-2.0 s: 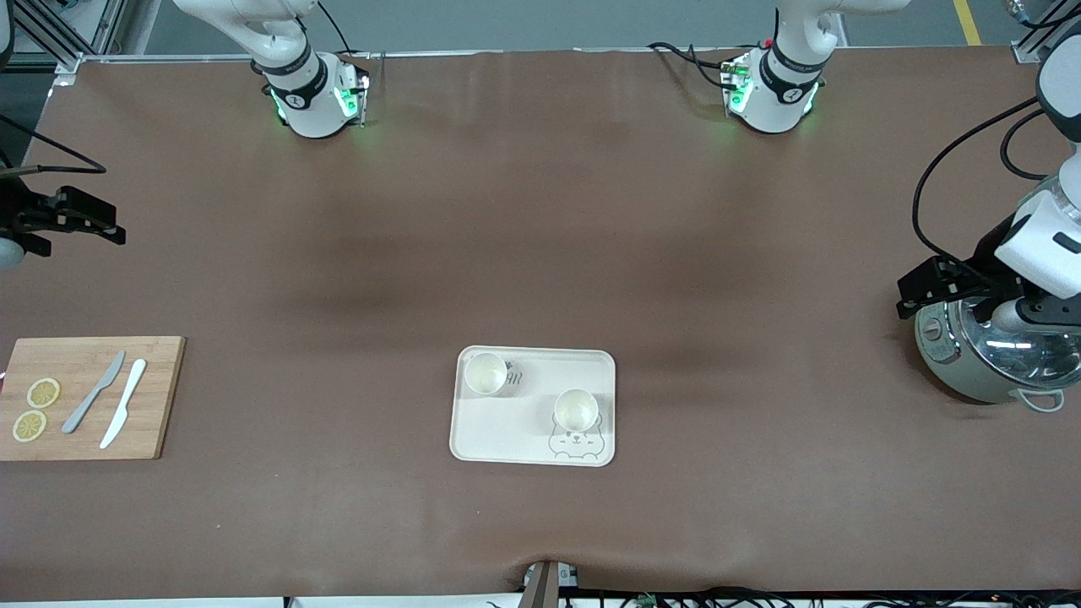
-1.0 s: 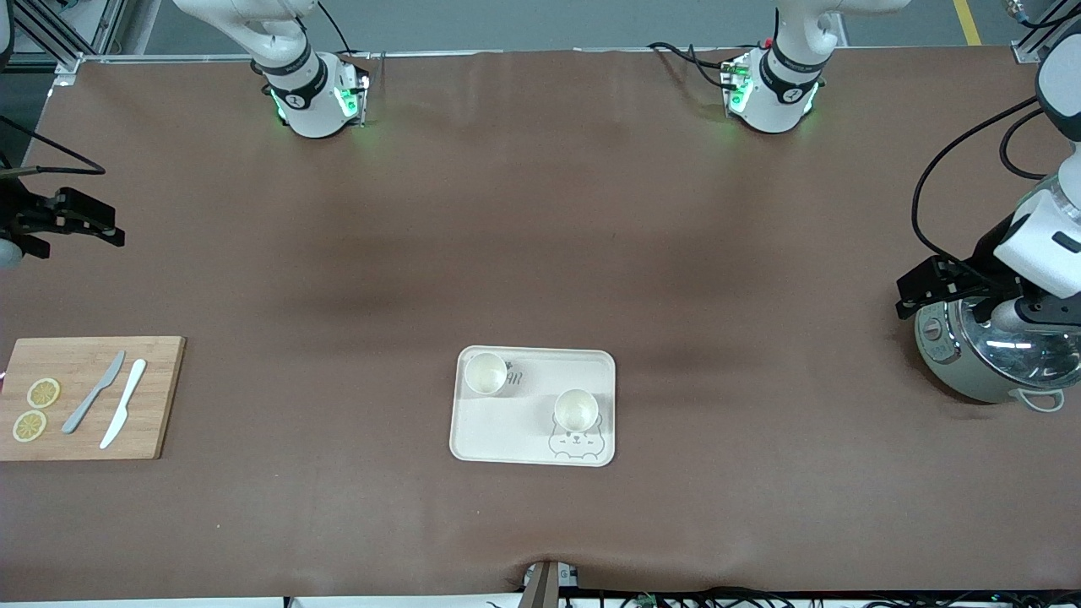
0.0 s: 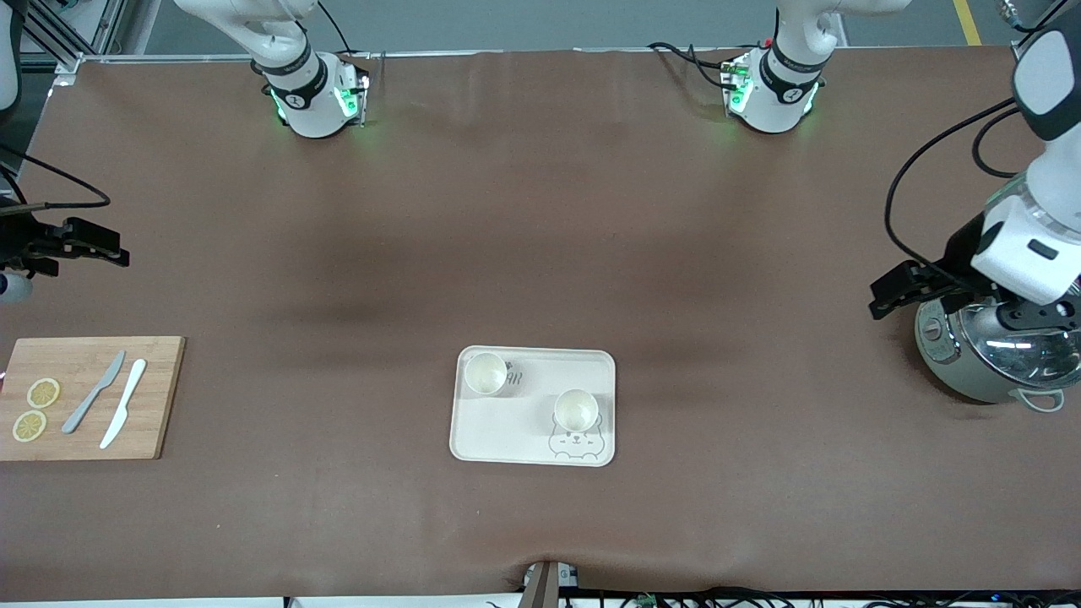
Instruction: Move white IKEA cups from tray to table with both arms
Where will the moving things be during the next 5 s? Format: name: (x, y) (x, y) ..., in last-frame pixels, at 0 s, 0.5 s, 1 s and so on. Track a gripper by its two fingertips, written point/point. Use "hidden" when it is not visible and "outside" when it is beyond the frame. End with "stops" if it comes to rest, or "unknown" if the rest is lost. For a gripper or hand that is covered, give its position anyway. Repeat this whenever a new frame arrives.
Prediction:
robot's left gripper: (872, 315)/(938, 310) (741, 357)/(803, 348) (661, 382)/(719, 374) (628, 404)/(681, 397) (605, 405)/(655, 399) (589, 413)/(638, 408) (582, 417)/(630, 413) (572, 415)/(618, 412) stops
robot's right gripper: (60, 270)/(126, 261) (62, 278)/(124, 271) (106, 268)/(164, 274) (148, 277)/(199, 290) (195, 287)/(240, 310) (237, 296)/(279, 326) (267, 299)/(307, 331) (291, 301)/(326, 338) (326, 304)/(358, 344) (352, 320)/(379, 362) (370, 324)/(395, 367)

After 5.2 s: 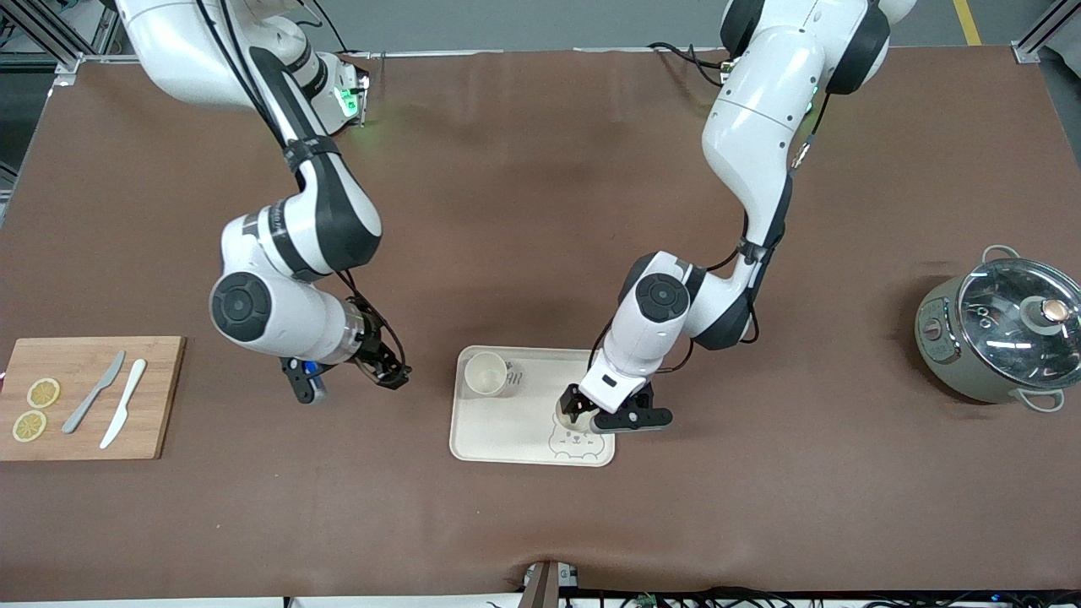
white cup: (486, 373) (486, 373) (486, 373) (486, 373) (486, 373) (486, 373) (486, 373) (490, 374) (492, 379) (489, 383) (464, 381)
white cup: (576, 410) (576, 410) (576, 410) (576, 410) (576, 410) (575, 417) (574, 421) (578, 412) (599, 401) (639, 393) (708, 388)
robot's left gripper: (573, 418)/(619, 415) (578, 420)/(624, 416) (579, 421)/(618, 418) (573, 418)/(608, 416) (579, 420)/(600, 418) (589, 422)/(593, 422) (590, 422)/(592, 422) (594, 413)/(595, 413) (614, 397)/(616, 397) (655, 395)/(657, 395) (737, 387)/(739, 387)
robot's right gripper: (382, 326)/(406, 370) (407, 329)/(429, 373) (428, 328)/(451, 370) (448, 328)/(470, 370) (463, 334)/(484, 374) (467, 338)/(484, 372) (475, 349)/(485, 367) (481, 356)/(482, 359) (483, 362)/(484, 363) (479, 369)/(480, 370) (458, 368)/(459, 369)

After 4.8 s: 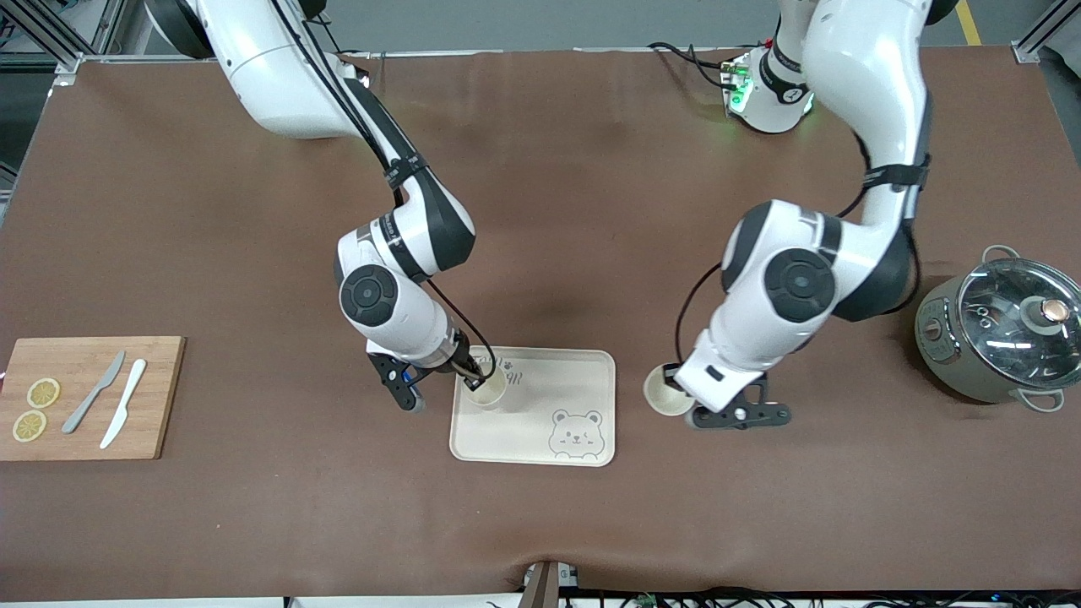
white cup: (485, 383) (442, 378) (403, 364) (364, 353) (313, 345) (271, 333) (252, 320) (246, 316) stops
white cup: (667, 390) (750, 387) (760, 405) (759, 409) stops
robot's left gripper: (691, 390)/(693, 390) (775, 392)/(776, 392) (790, 412)/(792, 411) (780, 411)/(782, 411) (772, 412)/(774, 412) (771, 414)/(773, 414) (770, 415)/(772, 415) (758, 417)/(786, 416) (761, 416)/(811, 414) (813, 378)/(871, 375) (872, 319)/(936, 316)
robot's right gripper: (474, 369)/(475, 370) (430, 363)/(430, 364) (383, 349)/(384, 350) (349, 345)/(350, 346) (298, 338)/(299, 338) (252, 330)/(253, 330) (229, 316)/(230, 316) stops

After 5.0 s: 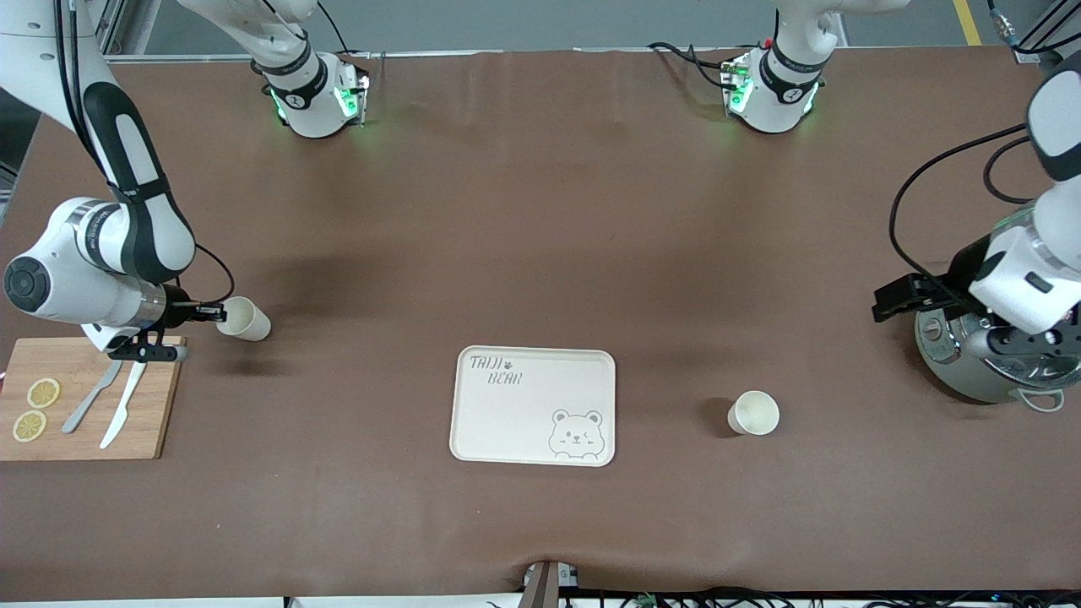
robot's left gripper: (876, 317)/(941, 315) (900, 312)/(967, 310) (913, 307)/(982, 308) (912, 307)/(980, 307) (913, 307)/(981, 307) (913, 307)/(981, 307) stops
robot's right gripper: (221, 316)/(222, 316) (208, 318)/(228, 319) (185, 319)/(227, 320) (160, 317)/(203, 319) (133, 321)/(178, 322) (114, 332)/(163, 332) (78, 322)/(134, 321) (75, 313)/(136, 308) (71, 300)/(135, 297) (59, 279)/(127, 279) (50, 260)/(118, 265)

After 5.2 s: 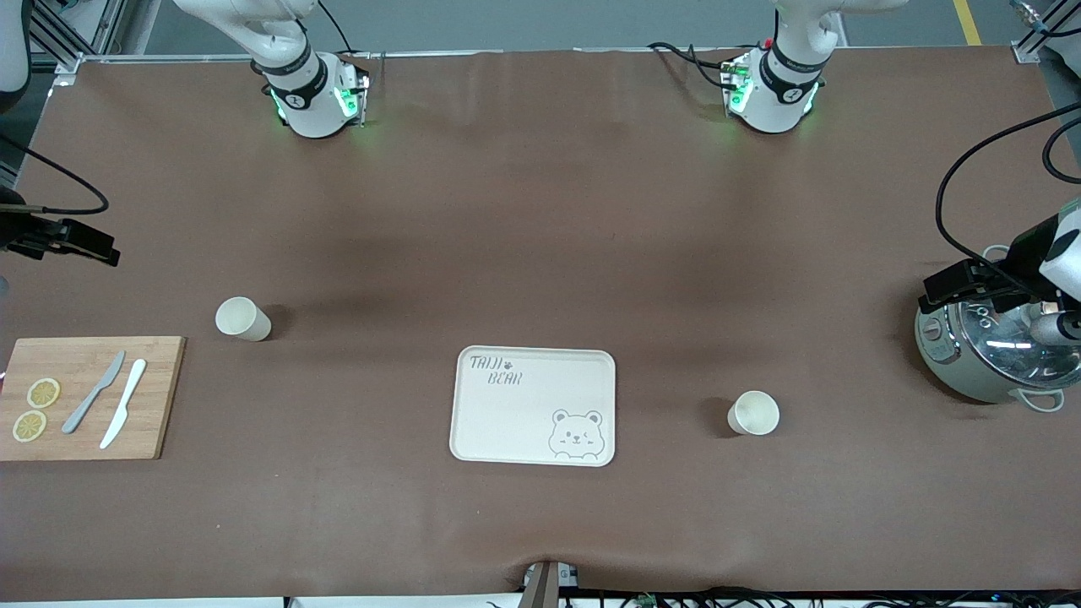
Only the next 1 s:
robot's right gripper: (46, 254)/(115, 260) (46, 234)/(115, 240) (43, 227)/(115, 231)

